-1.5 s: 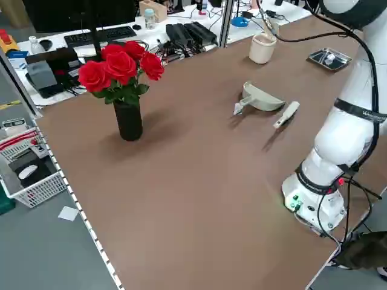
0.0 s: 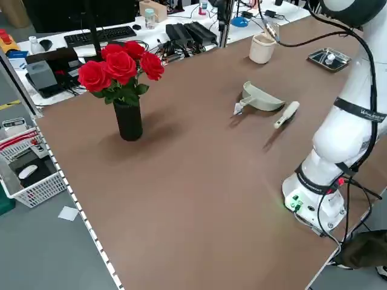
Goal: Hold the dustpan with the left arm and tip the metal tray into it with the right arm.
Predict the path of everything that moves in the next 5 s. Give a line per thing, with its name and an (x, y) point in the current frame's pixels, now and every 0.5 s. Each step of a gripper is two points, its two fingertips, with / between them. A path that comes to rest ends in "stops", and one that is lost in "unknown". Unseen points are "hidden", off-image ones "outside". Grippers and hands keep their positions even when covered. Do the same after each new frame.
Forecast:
pale green dustpan: (261, 99) (261, 99) (261, 99) (261, 99) (261, 99) (261, 99) (261, 99) (262, 99) (262, 100) (265, 93) (268, 87)
robot's left gripper: (227, 24)/(223, 30) (237, 41)/(244, 49) (235, 61)/(250, 68) (240, 79)/(255, 85) (244, 93)/(258, 99) (242, 98)/(255, 105) (241, 100)/(253, 107) (242, 101)/(251, 106) (242, 100)/(251, 105) (244, 101)/(249, 104) (243, 91)/(248, 94)
robot's right gripper: outside (363, 14)/(356, 15) (358, 23)/(352, 26) (351, 37)/(345, 40) (341, 48)/(335, 52) (339, 50)/(334, 53) (336, 53)/(334, 55) (335, 54)/(334, 54) (334, 52)/(334, 52) (335, 51)/(334, 51) (335, 48)/(334, 48)

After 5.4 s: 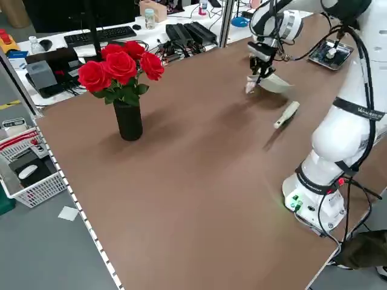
pale green dustpan: (271, 82) (288, 74) (301, 70) (307, 74) (309, 77) (308, 76) stops
shiny metal tray: (331, 54) (328, 49) (325, 47) (322, 48) (321, 51) (321, 53) (321, 55) (321, 56) (321, 55) (321, 53) (321, 52)
robot's left gripper: (253, 80)/(257, 83) (269, 68)/(274, 71) (287, 72)/(292, 75) (291, 73)/(295, 75) stops
robot's right gripper: (336, 44)/(336, 44) (338, 38)/(338, 38) (337, 31)/(337, 31) (339, 25)/(338, 25) (342, 23)/(342, 23) (343, 24)/(343, 25) (348, 17)/(348, 17) (346, 14)/(345, 15) (342, 13)/(341, 14) (343, 7)/(342, 8) (345, 5)/(344, 6)

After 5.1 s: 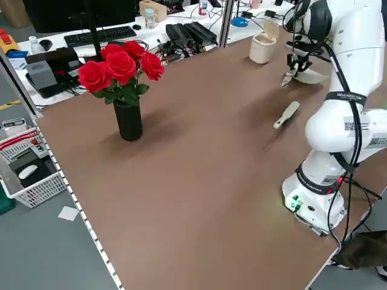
pale green dustpan: (305, 75) (301, 73) (295, 71) (287, 65) (279, 58) (274, 46) (272, 41) (270, 39) (266, 36) (262, 33) (256, 29)
shiny metal tray: (321, 51) hidden hidden hidden hidden hidden hidden hidden hidden (334, 58) (333, 61)
robot's left gripper: (290, 75)/(295, 77) (286, 74)/(291, 76) (280, 69)/(285, 71) (272, 64)/(277, 66) (259, 56)/(264, 58) (255, 42)/(260, 44) (256, 36)/(261, 37) (256, 37)/(261, 38) (252, 34)/(258, 35) (247, 29)/(252, 31) (241, 24)/(246, 27)
robot's right gripper: (345, 4)/(344, 5) (347, 2)/(347, 3) outside outside outside outside (362, 10)/(361, 10) (355, 30)/(355, 29) (349, 42)/(349, 42) (345, 51)/(345, 50) (342, 55)/(342, 55)

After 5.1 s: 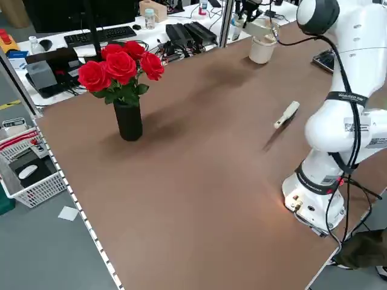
robot's left gripper: (239, 24)/(244, 27) (239, 21)/(244, 25) (240, 19)/(245, 23) (240, 19)/(244, 24) (243, 17)/(247, 23) (243, 13)/(246, 19) (244, 10)/(246, 16) (246, 10)/(248, 16) (246, 10)/(248, 16) (250, 6)/(251, 13) (251, 6)/(252, 13)
robot's right gripper: (341, 55)/(341, 55) (340, 56)/(340, 55) (339, 56)/(339, 56) (337, 55)/(337, 55) (336, 55)/(336, 55) (336, 54)/(336, 52) (340, 39)/(340, 37) (343, 29)/(342, 27) (346, 19)/(346, 17) (352, 10)/(351, 8) outside

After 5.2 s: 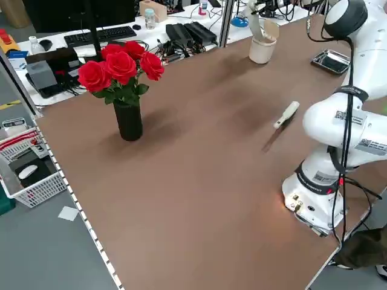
pale green dustpan: (256, 22) (257, 21) (257, 21) (258, 20) (260, 17) (263, 19) (263, 39) (265, 65) (266, 85) (266, 89) (265, 92)
robot's left gripper: (252, 7)/(252, 13) (254, 5)/(255, 11) (254, 3)/(254, 10) outside/(255, 6) outside/(258, 0) (251, 1)/(254, 6) (247, 31)/(251, 36) (250, 70)/(254, 73) (244, 87)/(248, 89) (244, 92)/(248, 94) (244, 93)/(249, 95)

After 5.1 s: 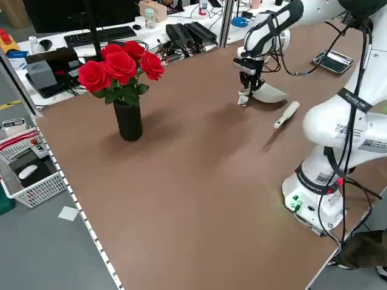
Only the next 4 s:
robot's left gripper: (245, 93)/(250, 96) (245, 94)/(250, 96) (242, 91)/(253, 97) (243, 73)/(256, 79) (238, 45)/(251, 53) (233, 25)/(240, 35) (233, 14)/(233, 23) outside outside/(229, 2)

